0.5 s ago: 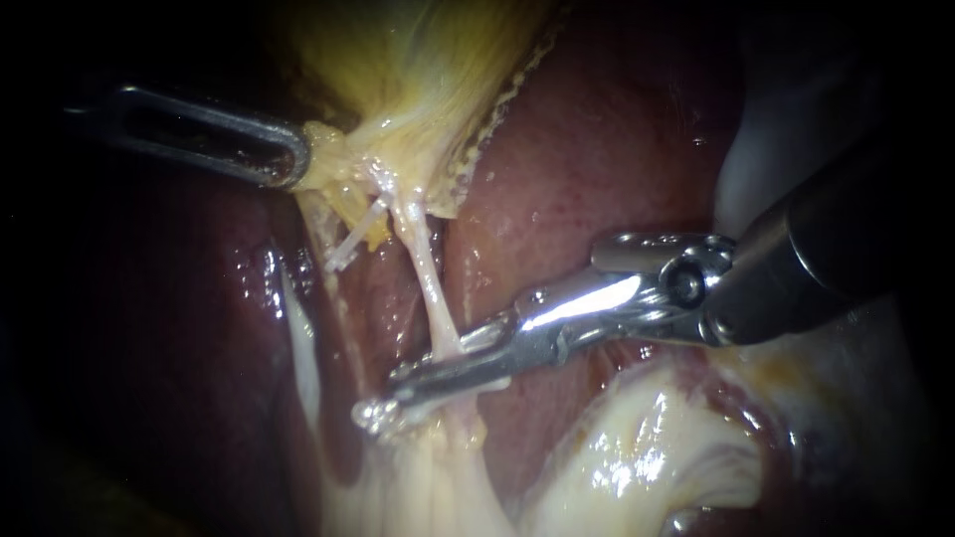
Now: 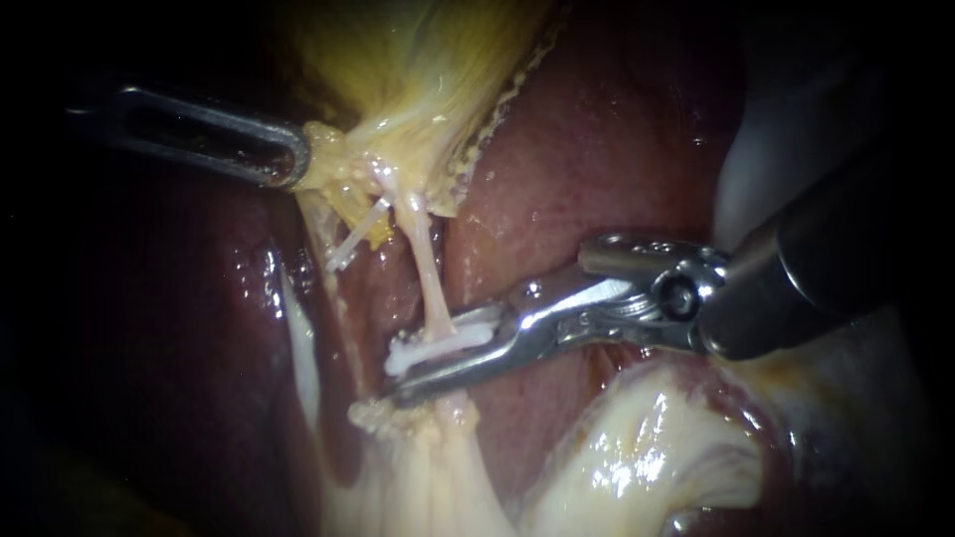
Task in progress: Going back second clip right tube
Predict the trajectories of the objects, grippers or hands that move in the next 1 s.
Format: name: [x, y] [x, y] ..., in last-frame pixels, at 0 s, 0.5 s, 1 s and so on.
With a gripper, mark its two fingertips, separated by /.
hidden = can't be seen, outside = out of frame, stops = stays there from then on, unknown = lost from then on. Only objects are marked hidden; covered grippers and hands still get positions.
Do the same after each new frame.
right gripper: [395, 342]/[386, 398] [458, 292]/[461, 386] [563, 267]/[566, 371]

